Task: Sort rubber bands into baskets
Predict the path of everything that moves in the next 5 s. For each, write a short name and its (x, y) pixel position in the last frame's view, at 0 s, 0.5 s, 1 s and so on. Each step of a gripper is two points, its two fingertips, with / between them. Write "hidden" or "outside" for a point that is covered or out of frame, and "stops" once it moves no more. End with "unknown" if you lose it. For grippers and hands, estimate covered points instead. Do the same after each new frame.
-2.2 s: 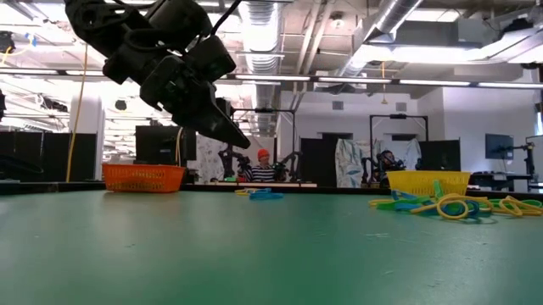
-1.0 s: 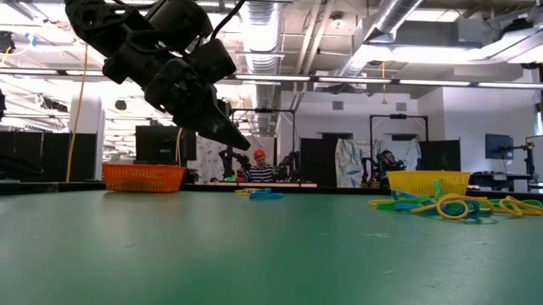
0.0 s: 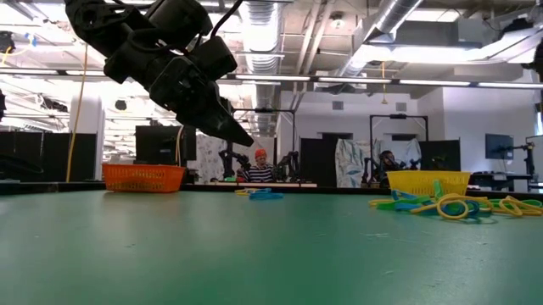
blue rubber band: (266, 196) (266, 196) (266, 196) (266, 196) (266, 196) (283, 191) (304, 123) (325, 90) (328, 72) (327, 71) (321, 72)
robot's left gripper: (251, 143)/(248, 140) (253, 145)/(252, 143) (244, 160)/(246, 158) (266, 182)/(269, 182) (267, 205)/(268, 205) (281, 187)/(281, 187) (309, 111)/(309, 111) (322, 76)/(322, 76) (330, 50)/(330, 50) (325, 59)/(325, 59) (319, 54)/(319, 54)
robot's right gripper: outside outside (493, 107)/(486, 117) (416, 99)/(419, 103) (417, 129)/(419, 127) (410, 131)/(413, 129) (368, 85)/(366, 90) (361, 53)/(354, 65) (348, 66)/(341, 76) (337, 78)/(335, 83) (337, 83)/(335, 86)

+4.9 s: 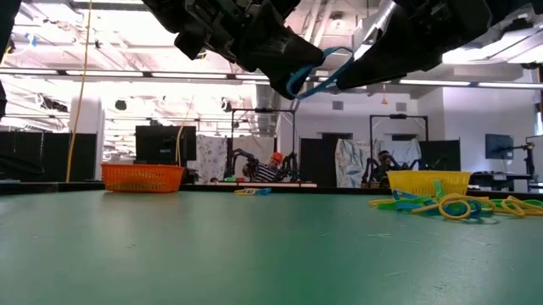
blue rubber band: (321, 73) (322, 68) (326, 65) (323, 75) (322, 78) (328, 86) (434, 94) hidden hidden hidden hidden
robot's left gripper: (320, 56)/(320, 56) (321, 55)/(321, 55) (322, 57)/(322, 57) (322, 58)/(322, 58) (322, 58)/(322, 58) (323, 60)/(323, 60) (329, 76)/(322, 63) (289, 147)/(281, 139) (287, 156)/(279, 149) stops
robot's right gripper: (337, 82)/(335, 86) (338, 79)/(336, 82) (347, 67)/(342, 73) (354, 71)/(345, 77) (342, 69)/(338, 73) (341, 73)/(341, 73) (393, 94)/(393, 94) outside outside outside outside

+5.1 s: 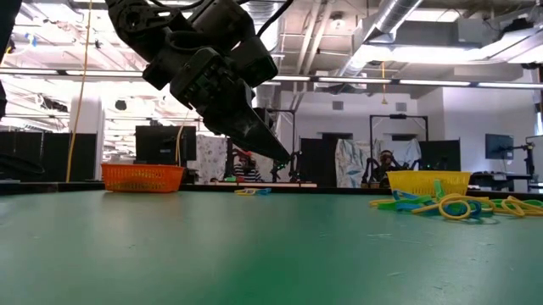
yellow rubber band: (246, 192) (246, 192) (246, 192) (246, 192) (247, 192) (248, 191) (257, 173) (276, 109) (274, 90) (272, 90) (282, 100)
blue rubber band: (261, 191) (261, 191) (261, 191) (261, 191) (261, 191) (261, 191) (255, 190) (250, 191) stops
robot's left gripper: (286, 157)/(279, 149) (289, 144)/(289, 138) (254, 148)/(258, 147) (236, 179)/(241, 177) (246, 194)/(252, 193) (255, 198)/(256, 198) (260, 170)/(260, 170) (276, 98)/(276, 98) (275, 76)/(275, 76) (274, 71)/(274, 71) (270, 72)/(270, 72)
robot's right gripper: outside (541, 49)/(519, 70) (426, 89)/(427, 85) (367, 133)/(374, 119) (366, 136)/(372, 121) (367, 136)/(373, 121) (367, 135)/(373, 121) (339, 124)/(350, 111) (285, 92)/(298, 88) (267, 94)/(277, 94) (277, 103)/(278, 103)

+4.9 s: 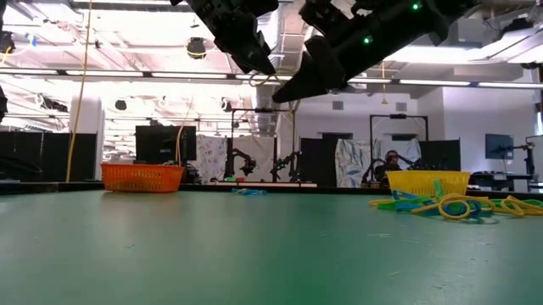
yellow rubber band: (274, 90) (303, 128) (341, 136) (392, 126) (421, 146) (430, 164) (434, 174) (434, 170) (431, 169) (427, 172) (426, 173)
robot's left gripper: (271, 71)/(271, 71) (260, 84)/(259, 83) (256, 105)/(250, 96) (257, 142)/(250, 134) (265, 131)/(256, 124) stops
robot's right gripper: (273, 99)/(277, 98) (284, 113)/(284, 113) (324, 124)/(324, 124) (380, 120)/(380, 120) (408, 139)/(409, 139) (419, 155)/(420, 155) (427, 170)/(428, 169) (422, 163)/(426, 161) (416, 161)/(425, 158) (420, 166)/(427, 163) (423, 167)/(429, 164)

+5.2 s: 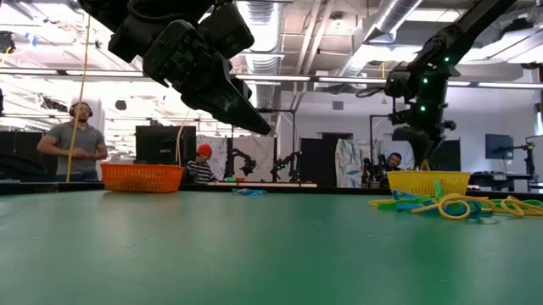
yellow rubber band: (425, 173) (426, 185) hidden hidden hidden hidden hidden hidden hidden hidden hidden
robot's left gripper: (267, 130)/(260, 124) (267, 131)/(260, 124) (267, 131)/(260, 125) (267, 138)/(266, 138) (246, 144)/(251, 144) (236, 160)/(240, 158) (247, 168)/(252, 168) (239, 185)/(246, 185) (239, 186)/(245, 186) (238, 198)/(244, 198) (250, 190)/(250, 190)
robot's right gripper: (415, 166)/(422, 164) (423, 166)/(430, 163) (408, 163)/(414, 162) (350, 142)/(354, 146) (338, 132)/(340, 135) (339, 131)/(339, 134) (343, 133)/(344, 138) (345, 132)/(345, 136) stops

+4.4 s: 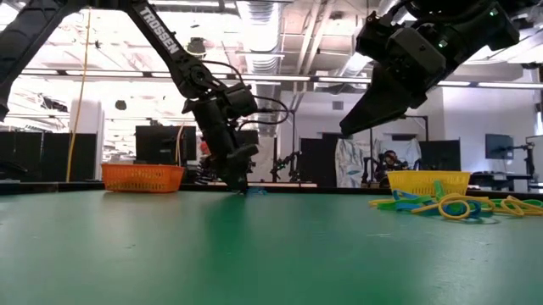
yellow rubber band: (249, 191) (247, 190) (246, 185) (255, 143) (264, 99) (272, 85) (282, 82) (292, 80) (296, 86) (296, 95) (329, 105)
robot's left gripper: (238, 195)/(244, 196) (252, 190)/(252, 190) (250, 187)/(250, 187) (265, 145)/(265, 145) (269, 81)/(269, 81) (281, 65)/(281, 65) (290, 54)/(290, 54) (295, 45)/(295, 45) (298, 43)/(298, 43) (296, 45)/(296, 45) (279, 86)/(279, 81)
robot's right gripper: (342, 128)/(342, 133) (342, 128)/(342, 133) (342, 129)/(343, 133) (344, 131)/(344, 135) (344, 133)/(345, 136) (318, 101)/(322, 104) (302, 94)/(313, 98) (277, 108)/(292, 112) (263, 94)/(275, 99) (270, 99)/(270, 99) (310, 85)/(310, 85)

